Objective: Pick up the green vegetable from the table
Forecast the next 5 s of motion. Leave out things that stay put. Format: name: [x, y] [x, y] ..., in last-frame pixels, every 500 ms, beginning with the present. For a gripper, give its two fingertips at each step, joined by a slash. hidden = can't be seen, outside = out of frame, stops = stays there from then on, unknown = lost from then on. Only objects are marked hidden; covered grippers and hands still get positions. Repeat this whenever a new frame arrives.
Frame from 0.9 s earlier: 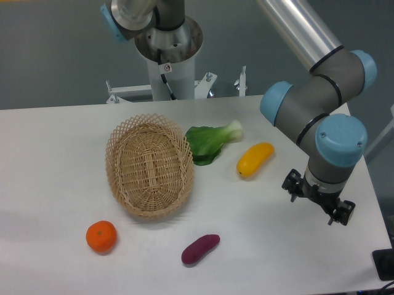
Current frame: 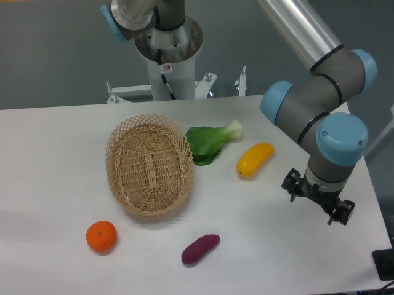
gripper: [327, 220]/[294, 199] [325, 218]/[291, 198] [309, 202]/[276, 182] [274, 175]/[247, 154] [258, 154]/[236, 131] [234, 152]/[215, 128] [224, 143]/[206, 119] [225, 149]/[207, 127] [227, 144]/[210, 122] [227, 146]/[210, 123] [225, 144]/[211, 125]

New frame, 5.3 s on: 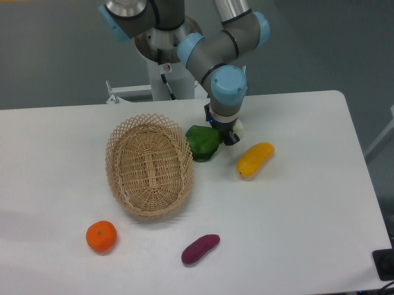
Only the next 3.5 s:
green bok choy: [212, 140] [222, 141] [236, 143] [259, 153] [284, 174] [302, 194] [307, 198] [307, 199]
gripper: [224, 141]/[216, 130] [234, 142]/[226, 132] [247, 141]/[239, 131] [273, 147]/[262, 137] [302, 172]/[290, 164] [319, 191]/[307, 182] [323, 193]/[310, 184] [322, 193]/[309, 185]

